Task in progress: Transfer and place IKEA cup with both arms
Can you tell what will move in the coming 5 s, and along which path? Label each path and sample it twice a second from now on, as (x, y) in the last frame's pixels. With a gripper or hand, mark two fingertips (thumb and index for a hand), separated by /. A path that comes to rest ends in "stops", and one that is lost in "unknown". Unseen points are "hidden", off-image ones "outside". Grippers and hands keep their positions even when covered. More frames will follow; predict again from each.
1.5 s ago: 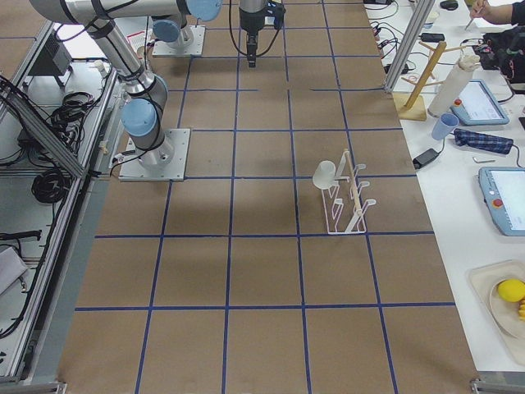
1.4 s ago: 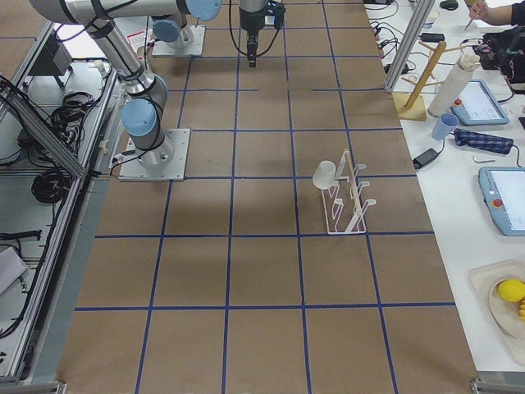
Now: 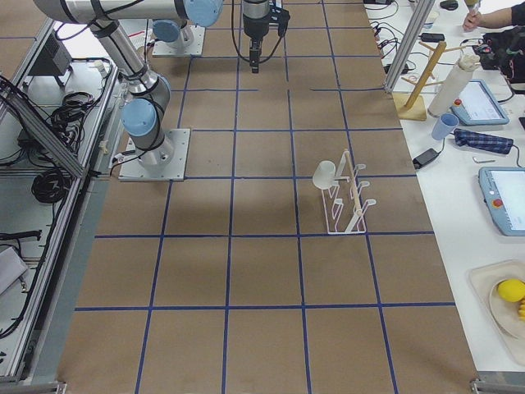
human hand on the left: (467, 19)/(464, 24) (467, 17)/(465, 22) (468, 16)/(465, 21) (468, 14)/(466, 20) (471, 11)/(468, 16) (474, 8)/(470, 12) (473, 10)/(470, 15) (471, 13)/(468, 19) (470, 15)/(467, 22) (469, 13)/(467, 20) (474, 11)/(471, 17)
robot's right gripper: (259, 55)/(256, 73) (276, 77)/(275, 96) (295, 111)/(300, 130) (309, 133)/(316, 153) (316, 147)/(323, 167) (322, 154)/(329, 174) (323, 158)/(330, 178) (324, 161)/(331, 181) stops

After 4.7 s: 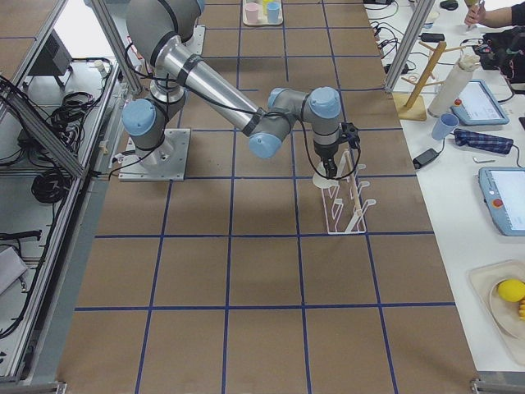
white cup: (324, 175) (322, 162) (319, 150) (312, 126) (301, 91) (290, 57) (282, 35) (274, 15) hidden hidden hidden
human hand on the left: (469, 12)/(467, 19) (476, 10)/(474, 16) (483, 8)/(481, 14) (487, 9)/(484, 14) (488, 11)/(485, 16) (490, 13)/(486, 19) (489, 16)/(485, 22) (489, 18)/(484, 25) stops
robot's right gripper: (325, 165)/(330, 179) (328, 161)/(333, 175) (324, 146)/(330, 160) (312, 110)/(319, 123) (305, 71)/(309, 84) (291, 44)/(294, 57) (282, 13)/(283, 30) outside/(284, 5) outside outside outside

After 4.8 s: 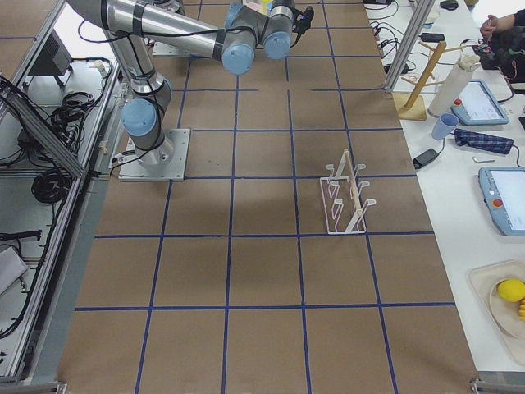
robot's right gripper: outside outside outside outside outside outside outside/(294, 13) (297, 13)/(284, 38) (282, 24)/(269, 48) (268, 42)/(260, 62) (261, 55)/(256, 72)

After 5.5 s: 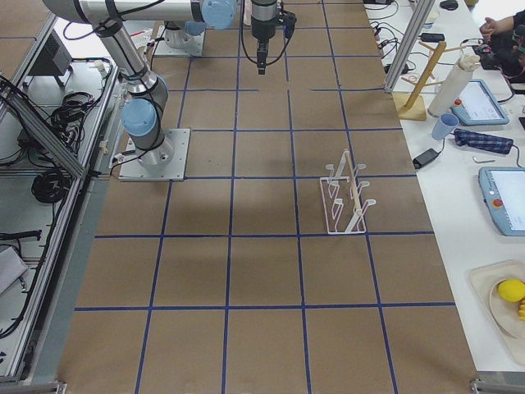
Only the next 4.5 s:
human hand on the left: (487, 21)/(482, 28) (489, 22)/(484, 28) (490, 22)/(485, 29) (481, 23)/(476, 28) (463, 26)/(457, 26) (451, 27)/(444, 26) stops
robot's left gripper: outside (252, 1)/(252, 2) outside outside outside outside outside outside outside outside

